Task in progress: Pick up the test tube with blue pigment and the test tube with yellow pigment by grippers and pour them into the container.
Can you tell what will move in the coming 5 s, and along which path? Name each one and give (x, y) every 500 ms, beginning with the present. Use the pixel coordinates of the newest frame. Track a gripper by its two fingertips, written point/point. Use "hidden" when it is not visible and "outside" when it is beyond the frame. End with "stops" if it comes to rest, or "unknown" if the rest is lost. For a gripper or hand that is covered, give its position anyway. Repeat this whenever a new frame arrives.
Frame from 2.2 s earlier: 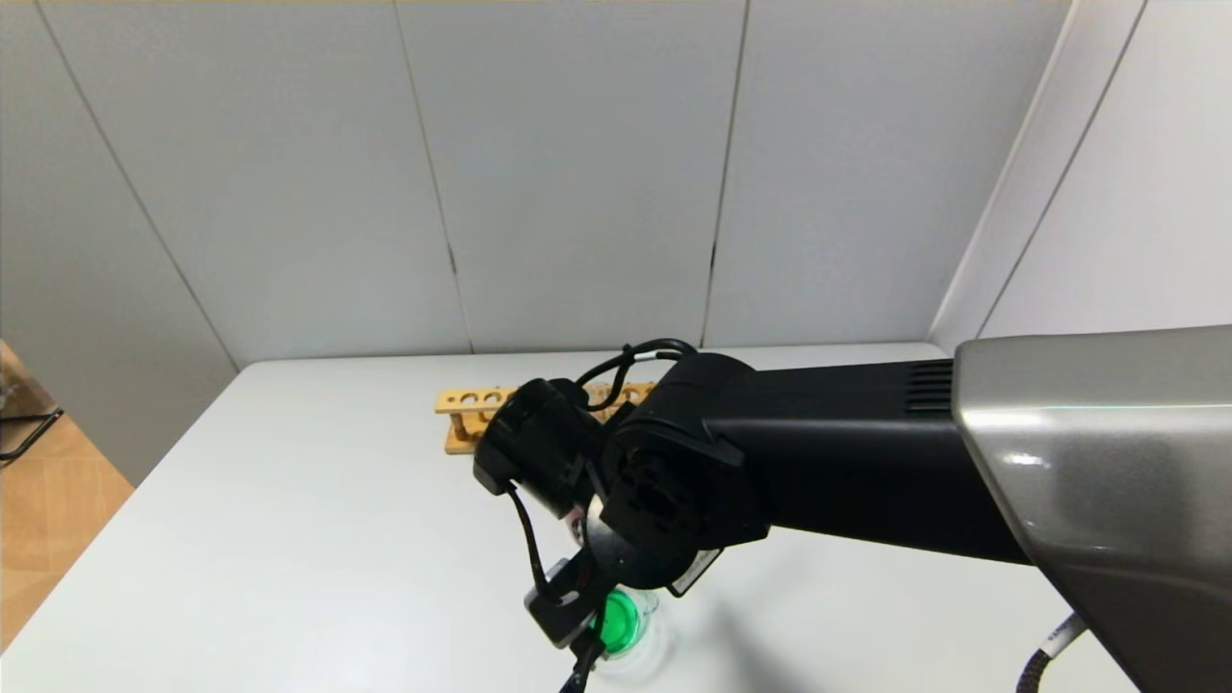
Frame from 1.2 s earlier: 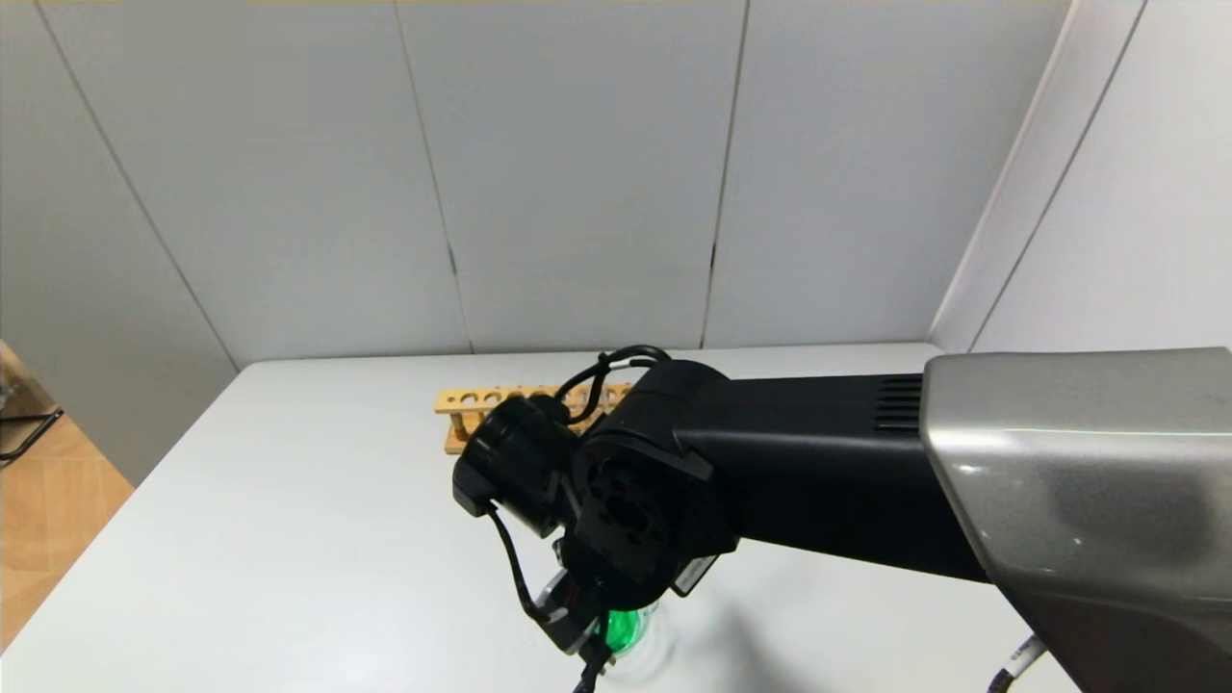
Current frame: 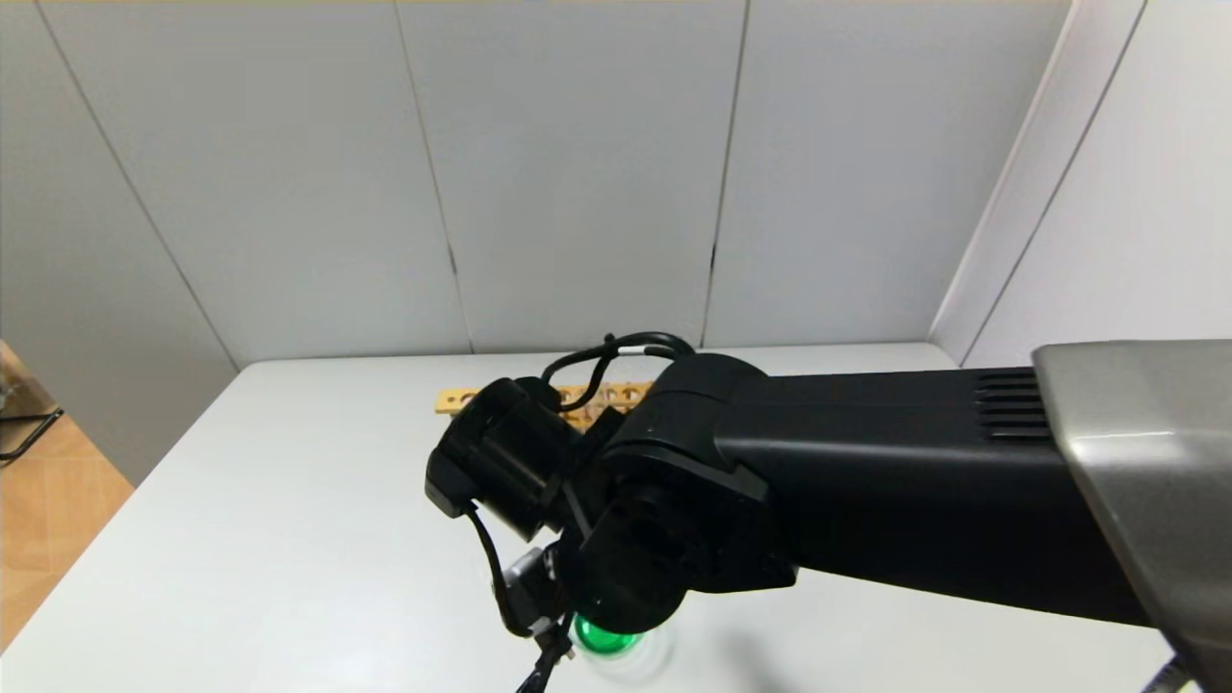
clear glass test tube: hidden hidden hidden (645, 214) (660, 262) (642, 323) (647, 360) (646, 390) (641, 404) (647, 405) (643, 414)
robot's right gripper: (631, 486)/(620, 472) (582, 537)/(582, 515) (470, 328)/(488, 310) (619, 176)/(639, 177) (657, 228)/(671, 233) (640, 294)/(653, 297) (647, 326)/(659, 329) (639, 371)/(650, 373) (636, 379)/(647, 382) (644, 375)/(656, 378) (642, 391)/(654, 393)

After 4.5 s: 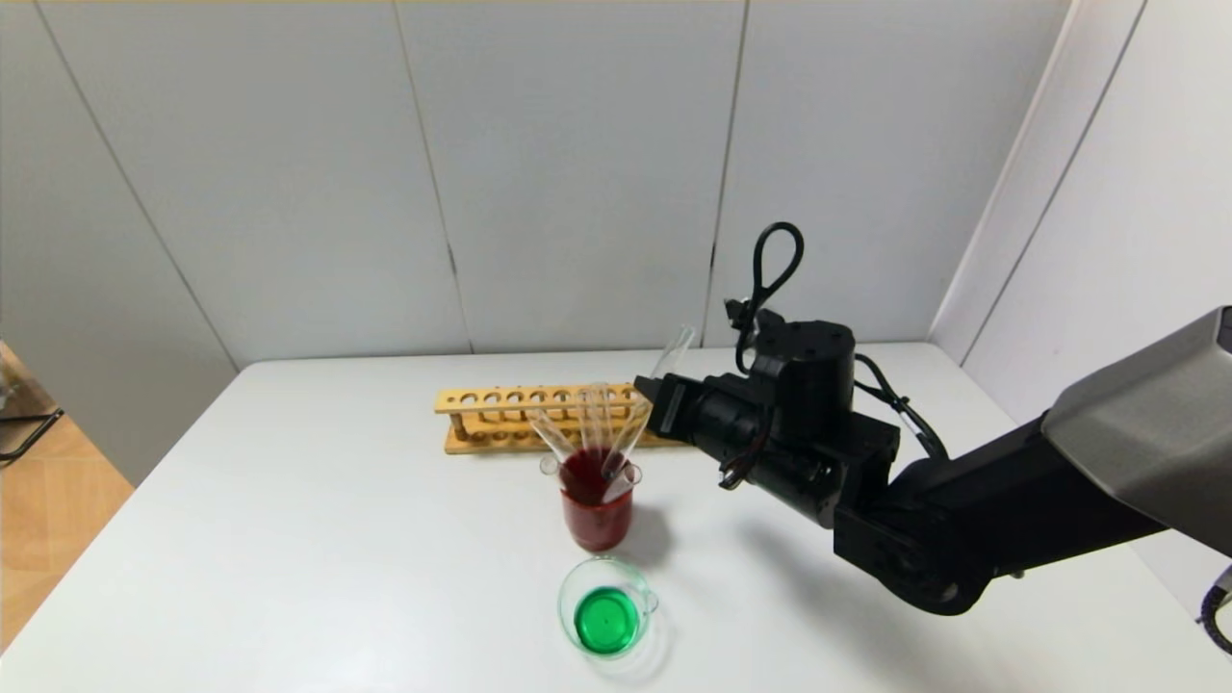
clear glass test tube: (647, 404) (643, 413) (639, 421) (635, 425) (631, 431) (628, 442) stops
robot's right gripper: (644, 374)/(655, 378) (644, 389)/(655, 391) (638, 407)/(650, 408) (634, 407)/(646, 407) (624, 409)/(644, 410) (599, 407)/(666, 411) (608, 330)/(686, 343) (837, 126)/(960, 101) outside stops

